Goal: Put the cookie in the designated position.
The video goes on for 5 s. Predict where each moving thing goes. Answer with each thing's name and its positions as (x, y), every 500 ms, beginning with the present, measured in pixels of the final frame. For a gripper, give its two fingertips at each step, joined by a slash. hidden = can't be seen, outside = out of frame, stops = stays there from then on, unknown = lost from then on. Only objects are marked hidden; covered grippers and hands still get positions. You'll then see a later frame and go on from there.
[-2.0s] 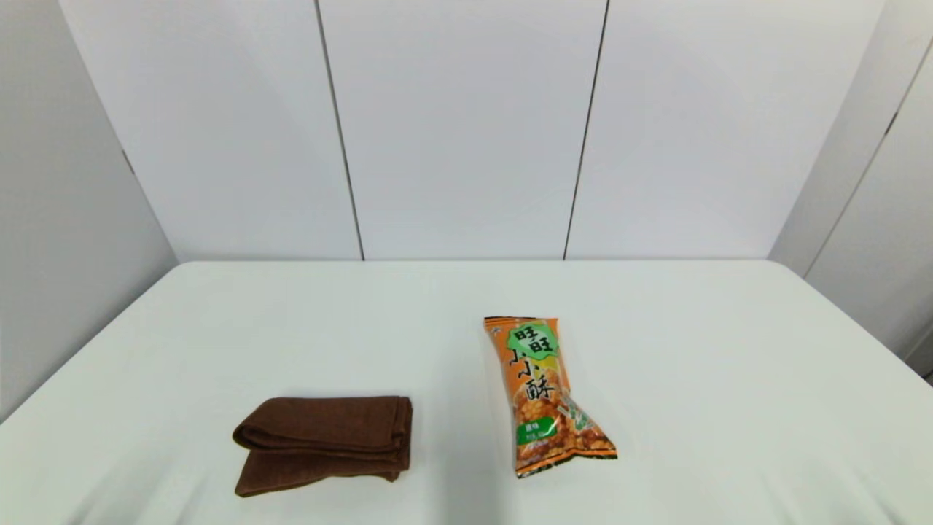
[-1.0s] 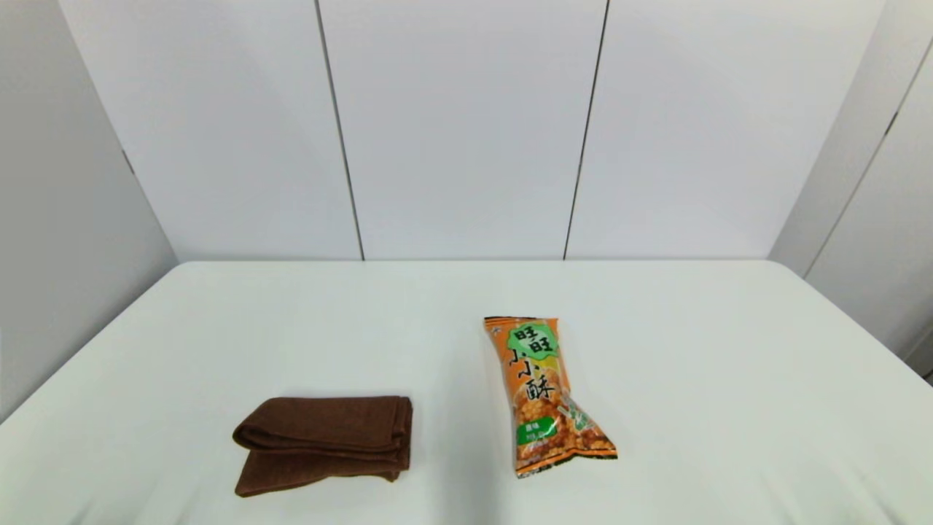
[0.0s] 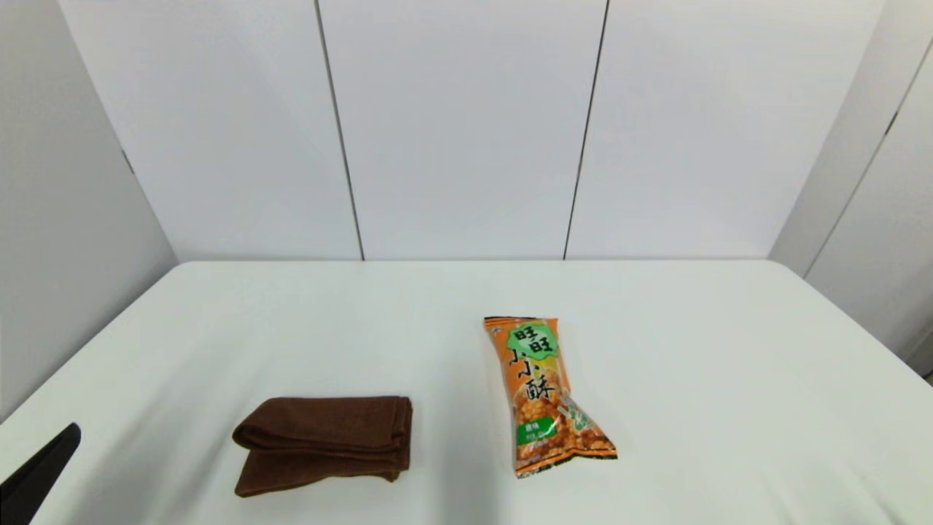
black robot gripper: (77, 426)/(0, 369) (173, 364)/(94, 297) (330, 303)/(255, 233) (503, 264)/(427, 205) (608, 264)/(528, 215) (608, 300)/(520, 260) (608, 336)/(513, 304) (605, 354)/(506, 332) (594, 363)/(496, 348) (584, 367)/(487, 359) (571, 361)/(481, 358)

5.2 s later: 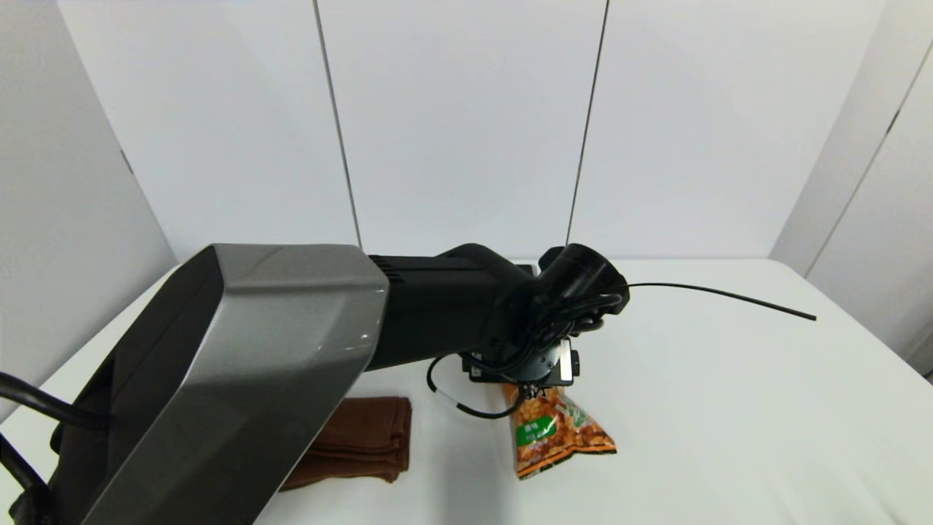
orange snack bag: (541, 400) (541, 400) (541, 400) (540, 400) (531, 384) (501, 336) (386, 266) (242, 260) (161, 304) (150, 353) (154, 382)
black robot gripper: (566, 359)/(478, 357) (567, 361)/(480, 360) (566, 364)/(485, 363) (557, 368)/(500, 367) (537, 359)/(512, 359) (513, 308)/(488, 308) (406, 241)/(384, 236) (279, 247)/(258, 236) (208, 293)/(187, 280) (196, 336)/(176, 324) (200, 365)/(179, 353)

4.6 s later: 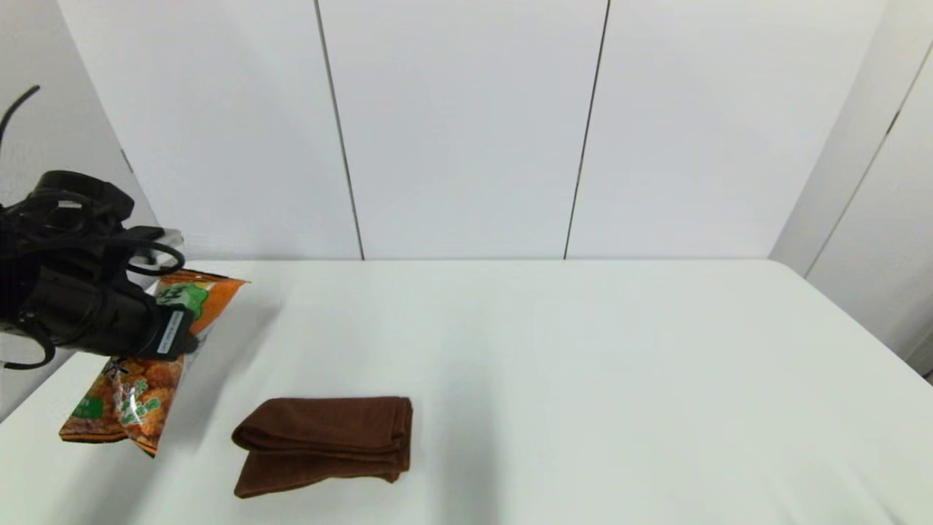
orange snack bag: (150, 362) (155, 388) (162, 407) stops
black robot gripper: (197, 344)/(176, 332) (201, 370)/(179, 358) (208, 386)/(173, 371) (220, 381)/(157, 359) (225, 348)/(144, 315) (193, 303)/(104, 275) (136, 281)/(31, 259) (81, 413)/(4, 366) outside outside outside

